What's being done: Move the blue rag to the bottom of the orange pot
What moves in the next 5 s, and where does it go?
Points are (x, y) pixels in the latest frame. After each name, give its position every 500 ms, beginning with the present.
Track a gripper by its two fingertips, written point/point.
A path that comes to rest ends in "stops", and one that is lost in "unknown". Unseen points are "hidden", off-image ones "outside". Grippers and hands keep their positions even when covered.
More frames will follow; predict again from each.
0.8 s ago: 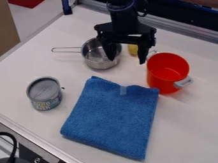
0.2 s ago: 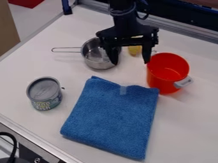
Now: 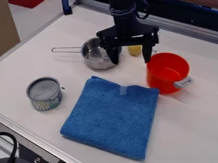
blue rag: (113, 116) (113, 116) (113, 116) (113, 116) (113, 117) (114, 117) (115, 117) (119, 119) (131, 128) (144, 137) (147, 139)
black robot gripper: (116, 64)/(147, 63) (111, 76)/(137, 78) (107, 91)/(117, 92) (107, 101)/(114, 101) (108, 108)/(113, 107) (111, 111)/(116, 110) (114, 114)/(119, 114) (119, 118)/(124, 119) (132, 128)/(137, 129) (145, 139)/(151, 139) (148, 141)/(154, 142)

